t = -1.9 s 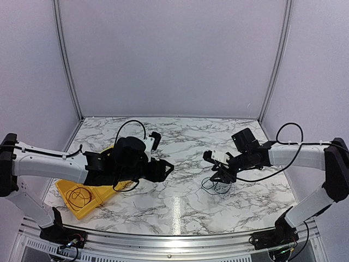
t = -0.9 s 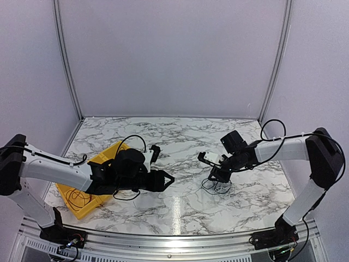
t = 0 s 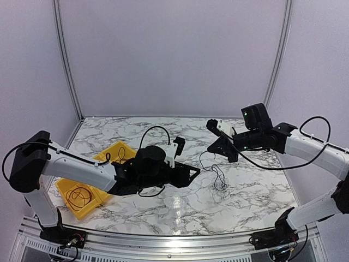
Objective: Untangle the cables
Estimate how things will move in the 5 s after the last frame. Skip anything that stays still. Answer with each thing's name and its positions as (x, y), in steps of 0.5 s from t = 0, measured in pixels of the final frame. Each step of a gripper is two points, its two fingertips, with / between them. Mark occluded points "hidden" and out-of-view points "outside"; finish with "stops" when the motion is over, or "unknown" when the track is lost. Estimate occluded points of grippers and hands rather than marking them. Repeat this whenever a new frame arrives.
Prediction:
black cable: (215, 173) (214, 175) (193, 177) (177, 167) (148, 150) (144, 140) (147, 130) (126, 109) (57, 115) (83, 111) (119, 131)
long white cable: (220, 187) (218, 187) (201, 189) (195, 191) (194, 188) (210, 177) (225, 169) (229, 168) stops
short white cable: (220, 188) (219, 188) (203, 191) (197, 192) (196, 188) (212, 177) (227, 167) (230, 165) stops
thin white cable: (220, 188) (219, 188) (203, 191) (197, 192) (196, 188) (212, 177) (227, 167) (230, 165) stops
robot's left gripper: (188, 168)/(199, 171) (204, 167)/(205, 167) (178, 172)/(178, 172) (168, 171)/(169, 171) (120, 124)/(120, 124) (104, 95)/(104, 95) (62, 69)/(62, 69) (92, 90)/(93, 90) (57, 74)/(58, 74) (84, 75)/(84, 75) (101, 63)/(101, 63)
robot's right gripper: (208, 150)/(208, 150) (209, 160)/(210, 153) (207, 192)/(208, 175) (201, 188)/(202, 183) (202, 185)/(202, 185) (223, 168)/(223, 168) (243, 163)/(243, 163) (243, 162)/(243, 162) (244, 162)/(244, 162) (240, 163)/(245, 158) (240, 163)/(246, 158)

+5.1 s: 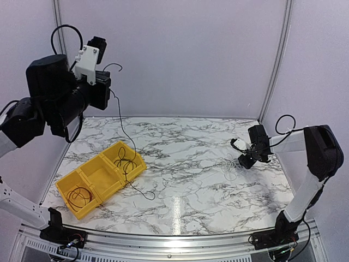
black cable: (129, 140) (131, 132) (119, 123) (117, 141) (117, 158) (123, 162) (123, 162) (121, 159) (125, 160) stops
robot's left gripper: (108, 75)/(108, 75) (112, 77)/(112, 77) (99, 52)/(99, 53) (114, 99)/(115, 99) (118, 136)/(119, 136) (123, 155)/(124, 155) (123, 156)/(125, 156) (108, 139)/(118, 140) (107, 160)/(117, 160) (104, 162)/(113, 161) (106, 161)/(107, 161)

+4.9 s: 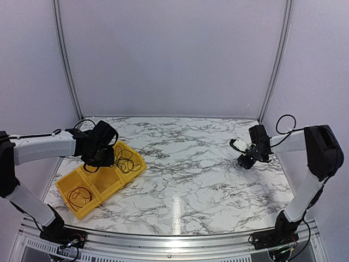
long white cable: (231, 167) (231, 167) (231, 167) (230, 167) (230, 168) (229, 166) (229, 159) (215, 158) (219, 169) (223, 159) (220, 159)
short white cable: (232, 165) (232, 165) (232, 165) (231, 165) (231, 166) (230, 164) (229, 158) (215, 159) (220, 172) (227, 173) (221, 167)
thin white cable: (232, 165) (232, 165) (232, 165) (231, 165) (231, 166) (230, 165) (229, 160) (215, 161) (221, 175) (230, 177) (219, 174)
robot's left gripper: (105, 161)/(108, 161) (111, 151)/(111, 151) (118, 158)/(120, 159) (110, 132)/(123, 134) (113, 143)/(129, 146) (141, 161)/(151, 165) (170, 172)/(180, 179) (193, 163)/(204, 170) (211, 161)/(221, 165) (207, 170)/(215, 171) (194, 180)/(202, 182)
robot's right gripper: (239, 164)/(244, 159) (239, 164)/(244, 159) (239, 164)/(244, 159) (243, 156)/(248, 151) (230, 166)/(234, 159) (230, 162)/(232, 159) (232, 154)/(232, 154) (227, 146)/(227, 146) (224, 157)/(224, 157) (236, 117)/(236, 117) (240, 105)/(240, 105)

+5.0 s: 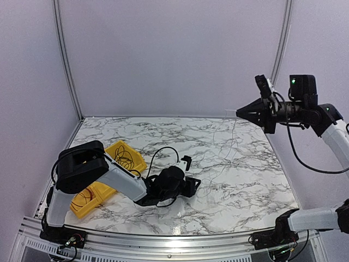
long white cable: (220, 159) (214, 174) (212, 186) (212, 186) (206, 191) (202, 191) (199, 190) (196, 188) (188, 185) (190, 185) (194, 178)
short white cable: (221, 166) (214, 181) (212, 191) (212, 191) (207, 194) (204, 195) (202, 194) (199, 193) (193, 191) (194, 191) (199, 185)
thin white cable: (218, 174) (212, 185) (210, 194) (210, 194) (207, 197) (204, 197) (202, 197) (199, 196) (194, 193) (195, 193) (200, 187)
robot's left gripper: (191, 180)/(200, 182) (182, 167)/(196, 174) (207, 149)/(220, 161) (218, 150)/(219, 151) (201, 168)/(202, 168) (196, 166)/(197, 166) (191, 160)/(192, 160) (191, 158)/(191, 158) (186, 153)/(187, 153) (188, 153)/(188, 153) (192, 150)/(192, 150)
robot's right gripper: (237, 113)/(237, 113) (230, 146)/(230, 146) (225, 154)/(225, 154) (226, 155)/(226, 155) (223, 177)/(223, 164) (213, 187)/(211, 175) (199, 177)/(199, 166) (196, 178)/(196, 168) (195, 182)/(195, 168) (187, 171)/(191, 161) (193, 158)/(199, 152)

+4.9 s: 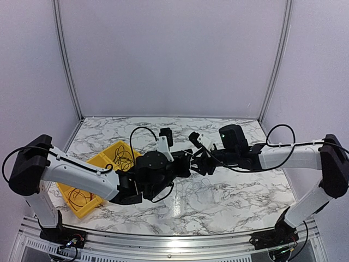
long white cable: (194, 182) (195, 166) (190, 134) (165, 147) (133, 155) (109, 162) (102, 170) (104, 177) stops
short white cable: (198, 188) (202, 175) (212, 162) stops
thin white cable: (199, 191) (204, 178) (215, 166) stops
robot's left gripper: (191, 152)/(191, 152) (199, 134)/(199, 134) (194, 100)/(194, 100) (166, 125)/(167, 126) (129, 128)/(129, 128) (96, 136)/(97, 136) (90, 147)/(91, 147) (103, 157)/(103, 157) (100, 164)/(100, 164) (92, 163)/(102, 163) (93, 154)/(104, 154)
robot's right gripper: (187, 165)/(193, 157) (206, 151)/(212, 147) (223, 148)/(229, 147) (224, 141)/(231, 137) (231, 136)/(238, 129) (230, 144)/(236, 136) (230, 145)/(235, 137) (229, 147)/(234, 139) (228, 150)/(233, 142) (228, 153)/(232, 145) (228, 155)/(232, 147)

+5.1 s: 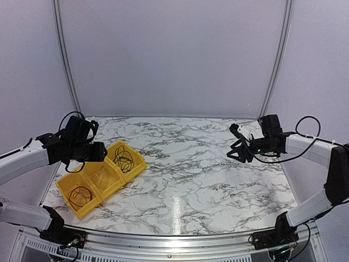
short white cable: (213, 162) (213, 162) (213, 163) (212, 165) (207, 150) (209, 131) (216, 124) (221, 117) (222, 107) (220, 119) (218, 128)
thin white cable: (215, 166) (215, 166) (215, 166) (214, 167) (210, 159) (211, 148) (225, 158) (229, 174) (214, 192) (211, 195) (210, 196)
robot's left gripper: (96, 153)/(107, 153) (135, 138)/(155, 142) (141, 134)/(163, 136) (161, 138)/(178, 138) (165, 148)/(181, 150) (189, 144)/(206, 154) (213, 141)/(222, 147) (223, 161)/(223, 161) (203, 183)/(208, 187) (192, 180)/(202, 189) (197, 157)/(211, 168)
robot's right gripper: (227, 155)/(231, 148) (214, 160)/(217, 153) (212, 159)/(215, 151) (214, 168)/(215, 159) (209, 148)/(209, 148) (215, 115)/(215, 115) (217, 120)/(217, 119) (228, 95)/(228, 95) (231, 89)/(231, 89) (230, 97)/(230, 96) (224, 117)/(224, 117)

